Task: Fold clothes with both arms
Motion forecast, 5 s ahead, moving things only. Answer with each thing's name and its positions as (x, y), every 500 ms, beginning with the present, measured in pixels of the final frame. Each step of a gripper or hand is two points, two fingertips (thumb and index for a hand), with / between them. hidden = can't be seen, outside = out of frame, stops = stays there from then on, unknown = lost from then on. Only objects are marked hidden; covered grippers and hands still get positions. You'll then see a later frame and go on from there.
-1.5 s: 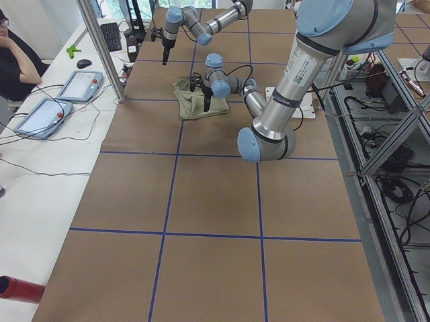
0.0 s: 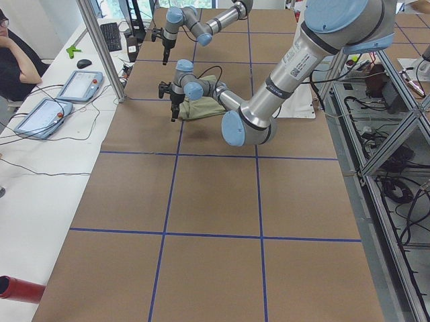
robot's left gripper: (173, 121)/(173, 111) (161, 117)/(164, 106) (152, 128)/(161, 116) (137, 157)/(153, 145) (153, 198)/(168, 181) (171, 213)/(182, 191) (192, 227)/(199, 202) stops
robot's right gripper: (164, 65)/(166, 55) (166, 62)/(168, 53) (169, 37)/(169, 29) (187, 13)/(184, 7) (212, 5)/outside (217, 5)/outside stops

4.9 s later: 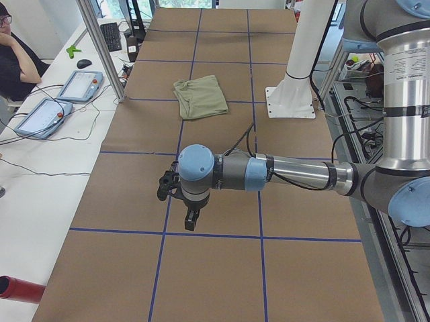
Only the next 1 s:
human hand: outside (5, 26)/(1, 27) (47, 43)/(48, 42)

